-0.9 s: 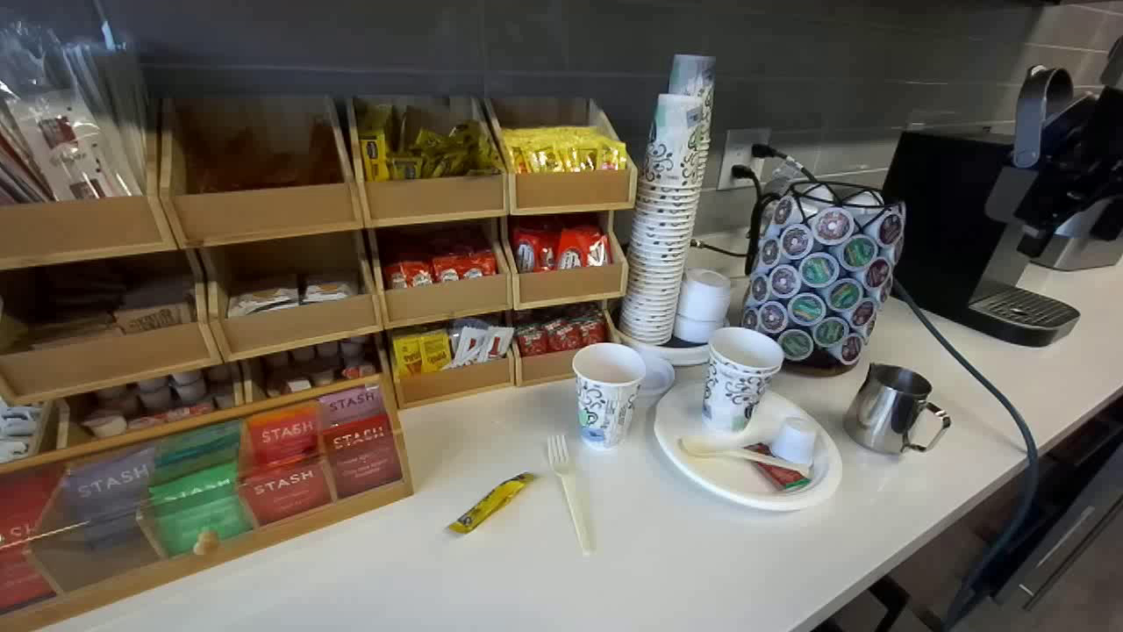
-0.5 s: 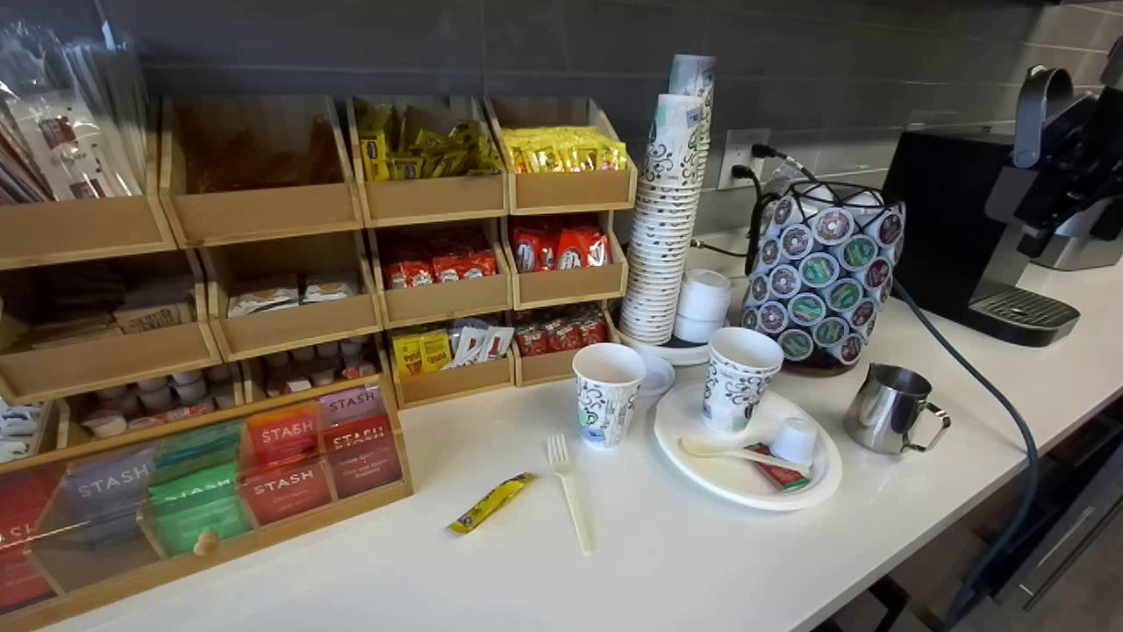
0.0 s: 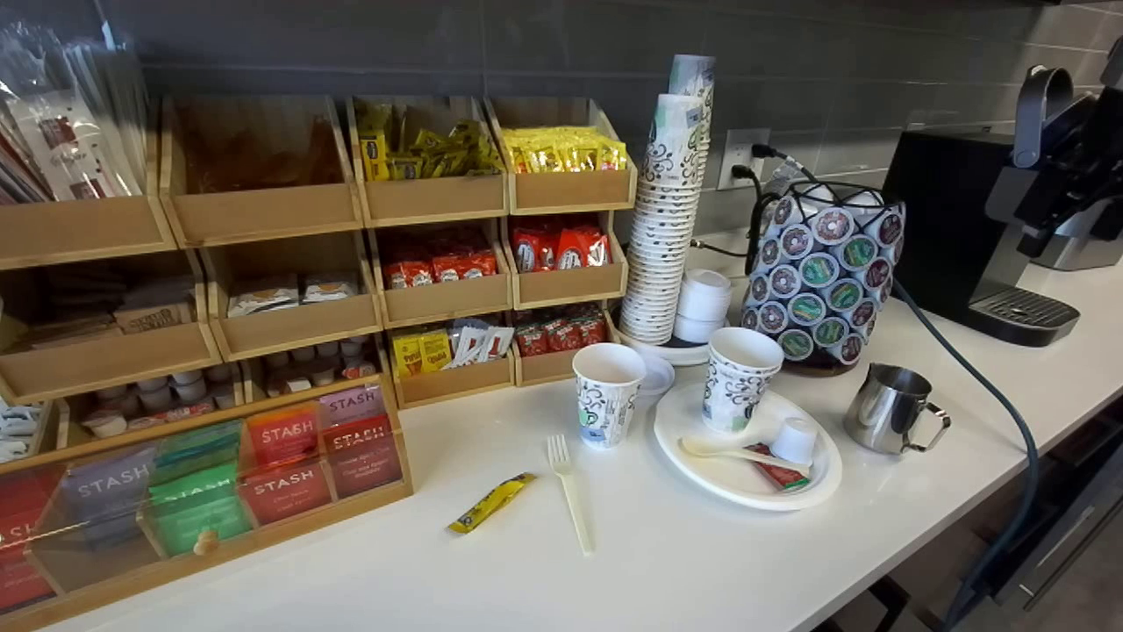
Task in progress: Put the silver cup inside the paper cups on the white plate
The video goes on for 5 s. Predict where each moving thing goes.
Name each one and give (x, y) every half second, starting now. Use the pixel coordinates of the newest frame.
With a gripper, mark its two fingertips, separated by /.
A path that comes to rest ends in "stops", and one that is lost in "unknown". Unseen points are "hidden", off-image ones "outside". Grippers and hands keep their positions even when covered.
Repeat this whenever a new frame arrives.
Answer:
silver metal cup: (891, 409) (891, 409) (891, 409) (891, 409) (891, 409) (887, 404) (895, 392) (890, 312) (834, 295) (805, 284) (777, 276)
gripper: (1099, 237)/(1031, 254) (1098, 237)/(1031, 254) (1043, 279)/(983, 295) (981, 328)/(928, 342) (948, 362)/(899, 373) (914, 376)/(894, 381) (911, 376)/(909, 377) (908, 283)/(907, 285) (843, 253)/(842, 255) (814, 243)/(814, 245) (787, 240)/(786, 242)

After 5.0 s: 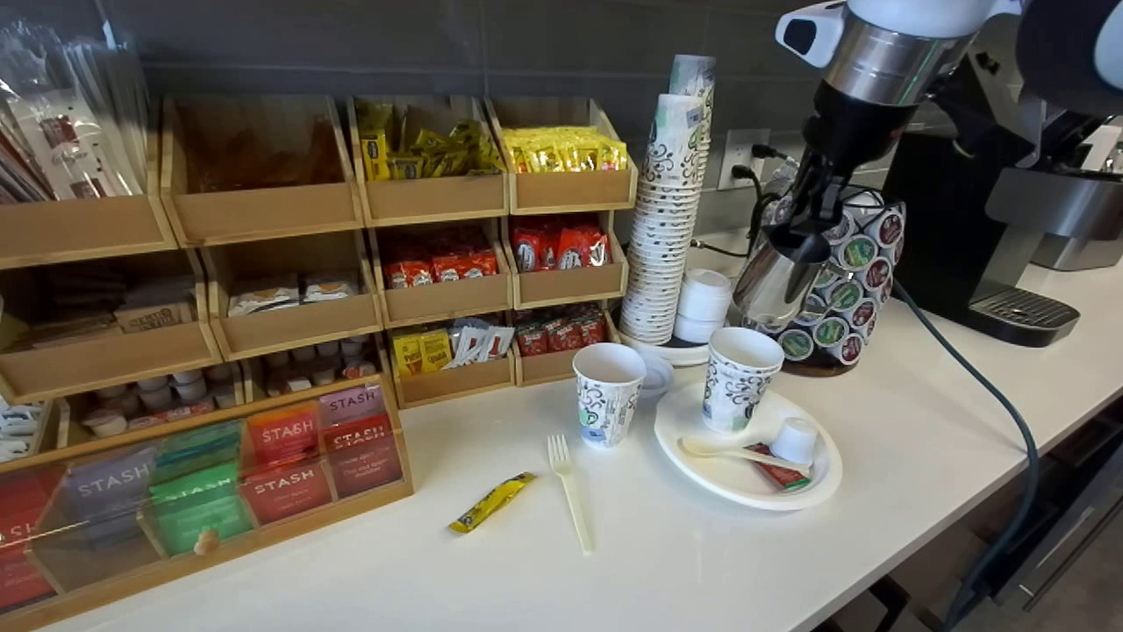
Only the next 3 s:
silver metal cup: (777, 276) (753, 295) (753, 317) (753, 323) (751, 327) stops
gripper: (787, 240)/(786, 242) (758, 263)/(758, 265) (758, 281)/(758, 283) (751, 288)/(751, 290) (758, 289)/(760, 299) (752, 227)/(759, 263) (774, 213)/(791, 271)

